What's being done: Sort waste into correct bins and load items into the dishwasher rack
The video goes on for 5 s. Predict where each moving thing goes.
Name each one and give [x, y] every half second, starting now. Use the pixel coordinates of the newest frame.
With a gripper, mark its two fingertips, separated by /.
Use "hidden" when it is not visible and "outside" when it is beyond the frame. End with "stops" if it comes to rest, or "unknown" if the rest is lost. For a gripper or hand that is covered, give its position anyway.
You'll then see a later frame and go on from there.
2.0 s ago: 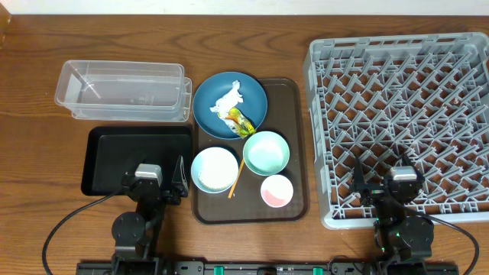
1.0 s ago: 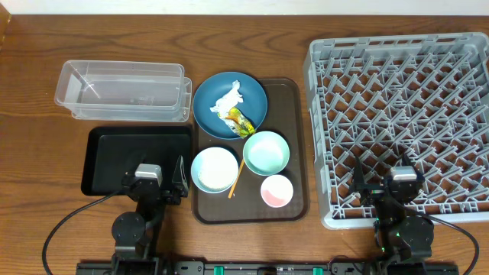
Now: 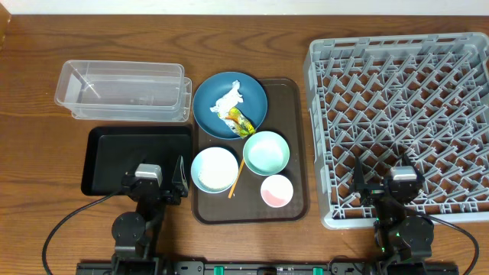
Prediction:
crumpled white napkin: [228, 99] [228, 99] [228, 99] [228, 99] [228, 99] [228, 99] [228, 99] [230, 97] [196, 71] [169, 50] hidden
yellow snack wrapper: [237, 121] [237, 121] [237, 121] [237, 121] [237, 121] [237, 121] [237, 121] [237, 121] [233, 116] [230, 113] [230, 113]
robot's left gripper: [148, 156]/[181, 158] [149, 158]/[180, 158] [147, 164]/[179, 161] [159, 159]/[191, 153] [176, 110]/[206, 108] [207, 97]/[234, 103] [212, 107]/[230, 111] [221, 113]/[224, 113] [213, 94]/[214, 94] [150, 74]/[161, 74] [193, 92]/[212, 93]

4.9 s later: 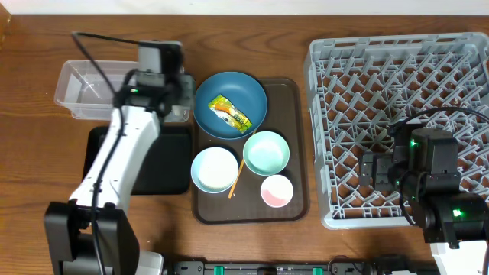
yellow snack wrapper: [230, 113] [230, 113] [231, 114] [231, 108] [186, 101] [149, 99] stops
robot's left gripper: [177, 86]/[195, 86] [219, 118]/[238, 114] [222, 122]/[239, 116] [229, 116]/[230, 116] [166, 79]/[168, 79] [143, 84]/[156, 79] [192, 139]/[209, 137] [226, 166]/[243, 169] [230, 183]/[244, 186] [235, 186]/[237, 186] [233, 184]/[234, 184]

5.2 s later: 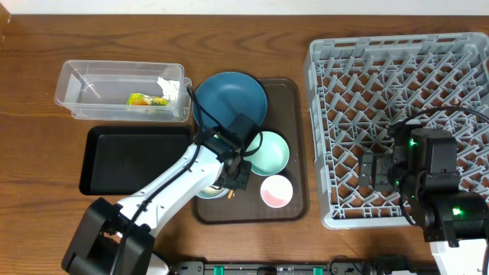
light blue bowl: [212, 176] [212, 164] [180, 148] [163, 141] [162, 132] [162, 131] [160, 132] [158, 133] [178, 144] [197, 156] [217, 167]
white rice: [212, 178] [212, 167] [177, 153] [156, 152] [153, 160] stops
robot's left gripper: [233, 181]/[233, 181] [232, 167]/[233, 168] [189, 139]/[190, 139] [159, 130]/[159, 129] [153, 122]/[153, 122] [152, 122]/[152, 122] [149, 122]/[149, 121] [149, 123]/[149, 122] [197, 143]/[197, 143] [230, 165]/[231, 165] [223, 172]/[240, 174]

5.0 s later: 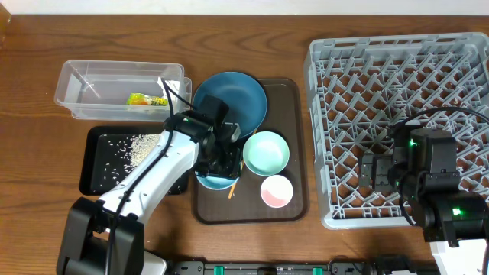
pink cup: [277, 191] [277, 191] [276, 193] [267, 173] [253, 119] [268, 111] [285, 123] [285, 123] [285, 123] [312, 117] [382, 115]
robot's left gripper: [223, 172]/[240, 174] [241, 172]/[258, 178] [258, 192]/[269, 198] [256, 185]/[257, 186] [233, 106]/[233, 106] [257, 116]/[257, 115] [271, 126]/[271, 125] [271, 126]/[271, 126] [271, 126]/[271, 125] [243, 140]/[257, 132] [175, 145]/[202, 139]
robot's right gripper: [360, 160]/[404, 160] [360, 160]/[404, 160] [360, 160]/[404, 160] [360, 160]/[404, 160] [348, 132]/[389, 134] [297, 142]/[310, 122] [294, 141]/[300, 113] [286, 143]/[289, 120] [286, 138]/[289, 120] [297, 141]/[311, 133] [387, 124]/[412, 128]

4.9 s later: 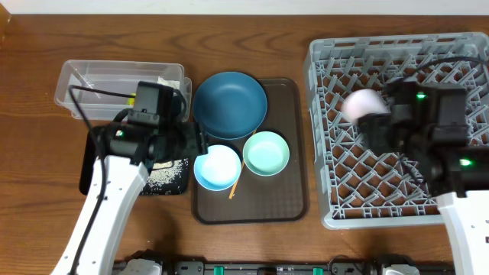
pink cup: [364, 108] [454, 142] [465, 162] [456, 172] stops
mint green bowl: [266, 153] [266, 153] [266, 153] [266, 153] [266, 153] [266, 153] [266, 153] [266, 153] [275, 145] [334, 100] [457, 52]
robot's left gripper: [181, 146]/[207, 140] [170, 144]/[197, 139] [169, 144]/[197, 139] [169, 144]/[197, 139] [169, 144]/[197, 138] [169, 144]/[198, 138] [160, 152]/[189, 145] [123, 166]/[149, 149] stops
robot's right gripper: [364, 123]/[388, 122] [449, 140]/[475, 154] [461, 157]/[483, 173] [454, 158]/[485, 182] [440, 147]/[470, 172] [362, 101]/[390, 100] [283, 129]/[309, 119] [280, 150]/[295, 146] [290, 150]/[290, 150] [357, 97]/[357, 97] outside

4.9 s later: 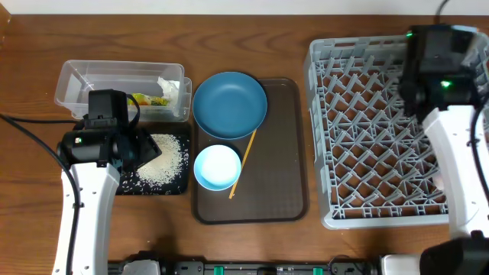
light blue bowl: [217, 167] [217, 167] [217, 167] [217, 167] [217, 167] [217, 167] [217, 167] [220, 166] [236, 159] [312, 101] [445, 40]
mint green bowl: [457, 52] hidden hidden [465, 106] hidden [465, 106] stops
wooden chopstick: [244, 162] [244, 162] [244, 162] [244, 162] [244, 162] [244, 162] [244, 162] [247, 162] [261, 164] [270, 166] [269, 165]
robot's right gripper: [467, 76]/[467, 76] outside outside [459, 117]/[475, 117] [448, 90]/[483, 100] [305, 93]/[333, 91] [236, 152]/[259, 146] [237, 169]/[244, 167] [257, 155]/[257, 155] [340, 96]/[340, 96] [471, 48]/[471, 48]

